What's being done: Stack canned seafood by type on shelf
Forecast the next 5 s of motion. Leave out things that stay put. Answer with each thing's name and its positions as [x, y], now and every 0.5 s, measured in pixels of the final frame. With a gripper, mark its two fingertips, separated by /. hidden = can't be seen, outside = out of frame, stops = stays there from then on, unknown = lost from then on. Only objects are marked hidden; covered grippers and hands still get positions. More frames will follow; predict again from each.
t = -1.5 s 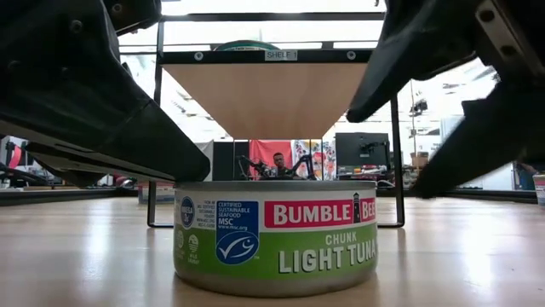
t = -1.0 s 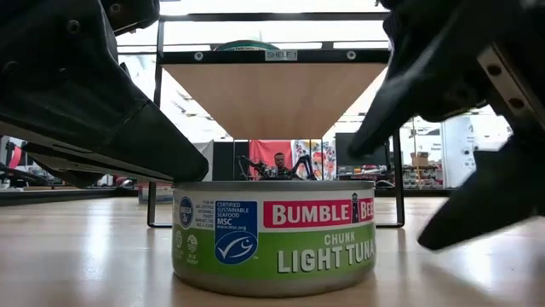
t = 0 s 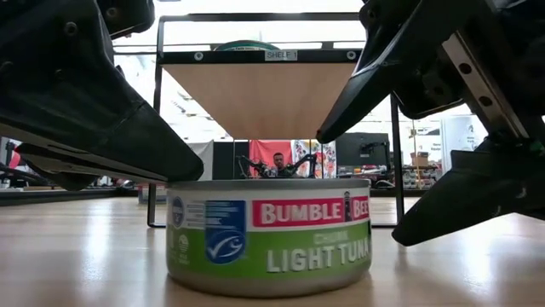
green Bumble Bee tuna can: [269, 237] [270, 237] [272, 238] [259, 205] [247, 177] [228, 169] [196, 167] [191, 167] [214, 168] [211, 114] hidden
robot's left gripper: [190, 195]/[190, 195] [182, 197]/[182, 197] [189, 203]/[189, 203] [164, 217]/[164, 217] [162, 223]/[162, 223] [161, 226]/[161, 226] [158, 234]/[158, 234] [158, 231]/[158, 231] [160, 229]/[160, 229] [141, 237]/[141, 237] [54, 168]/[54, 168]
robot's right gripper: [325, 179]/[393, 264] [317, 164]/[385, 255] [299, 177]/[369, 275] [294, 174]/[363, 272] [262, 146]/[326, 245] [260, 159]/[308, 233] [300, 196]/[338, 241] [265, 119]/[300, 159] [200, 128]/[250, 171] [218, 133]/[239, 153] outside

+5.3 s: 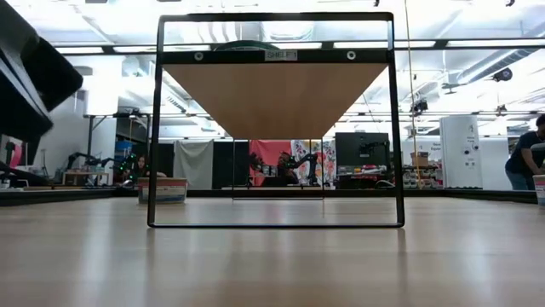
robot's left gripper: [27, 134]/[27, 134] [26, 153]/[26, 153] [89, 160]/[89, 160] [99, 168]/[99, 168] [99, 170]/[99, 170] [104, 170]/[104, 170] [109, 171]/[109, 171] stops
robot's right gripper: outside outside [278, 12]/[279, 25] [298, 42]/[296, 54] [323, 75]/[325, 87] [322, 80]/[324, 92] [319, 80]/[321, 91] [307, 81]/[308, 92] [306, 84]/[310, 103] [303, 80]/[309, 103] [302, 79]/[307, 102]

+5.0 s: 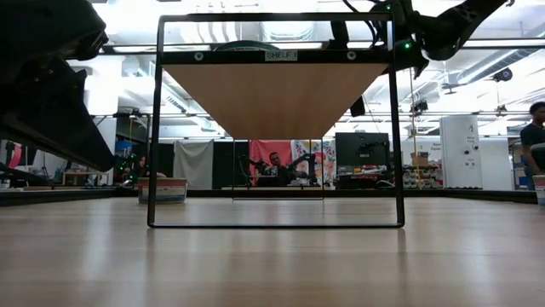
robot's left gripper: [110, 171]/[110, 171] [110, 171]/[110, 171] [109, 171]/[109, 171] [109, 172]/[109, 172] [109, 171]/[109, 171] [110, 171]/[110, 171] [113, 170]/[113, 170] [108, 174]/[108, 174] [48, 108]/[48, 108] outside outside
robot's right gripper: [302, 79]/[307, 102] [302, 79]/[307, 102] [302, 77]/[307, 101] [299, 75]/[310, 98] [302, 75]/[315, 98] [300, 73]/[313, 97] [297, 73]/[311, 98] [303, 74]/[317, 98] [317, 46]/[327, 70] outside/[346, 12] outside

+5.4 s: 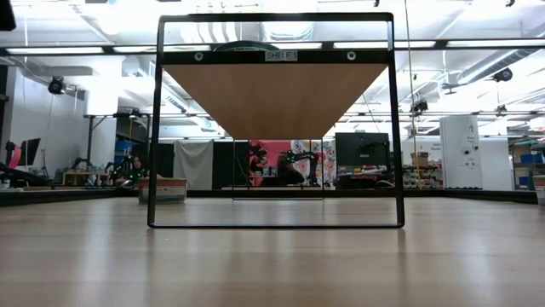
blue and pink Wild Planet can: [543, 190] [543, 190] [543, 190] [543, 190] [543, 190] [543, 190] [541, 192] [532, 196] [530, 197] [525, 199] [540, 205]
robot's left gripper: outside outside outside [55, 3]/[55, 3] [71, 6]/[71, 6] [73, 6]/[73, 6] [73, 5]/[73, 5] [74, 1]/[74, 1] outside outside outside
robot's right gripper: outside outside outside outside [526, 166]/[527, 166] outside outside [533, 194]/[534, 194] outside outside outside

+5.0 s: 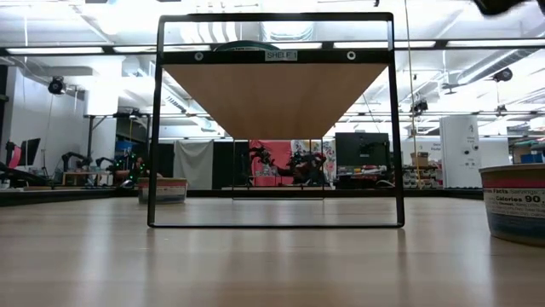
blue and pink Wild Planet can: [540, 205] [540, 205] [540, 205] [529, 206] [446, 216] [417, 218] [407, 217] [410, 217] [430, 199] [457, 181] [493, 164]
robot's left gripper: outside outside outside outside outside outside outside outside [260, 30]/outside [263, 43]/outside [373, 15]/outside
robot's right gripper: outside outside outside outside outside [504, 139]/[503, 139] [476, 155]/[476, 155] [479, 199]/[479, 199] [516, 208]/[516, 208] outside outside

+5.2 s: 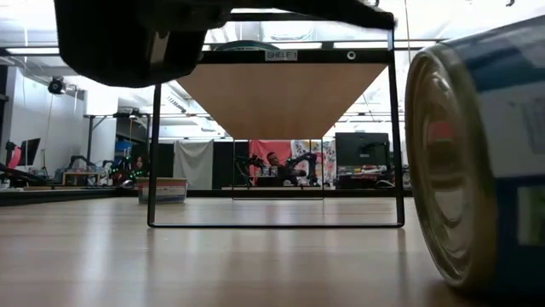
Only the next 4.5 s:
blue and pink Wild Planet can: [508, 158] [500, 159] [486, 162] [473, 164] [471, 164] [472, 163] [469, 163] [457, 162] [446, 149] [436, 136]
robot's left gripper: [406, 21]/outside [379, 110]/outside [391, 112]/outside [385, 105]/outside [362, 123]/[497, 45] [385, 140]/[541, 63] [386, 150]/[537, 80] [384, 155]/[523, 93] [413, 159]/[506, 120] [398, 130]/[494, 77]
robot's right gripper: outside outside outside outside [536, 210]/[536, 210] [535, 224]/[535, 224] [538, 233]/[538, 233] [538, 235]/[538, 235] [538, 236]/[538, 236] outside

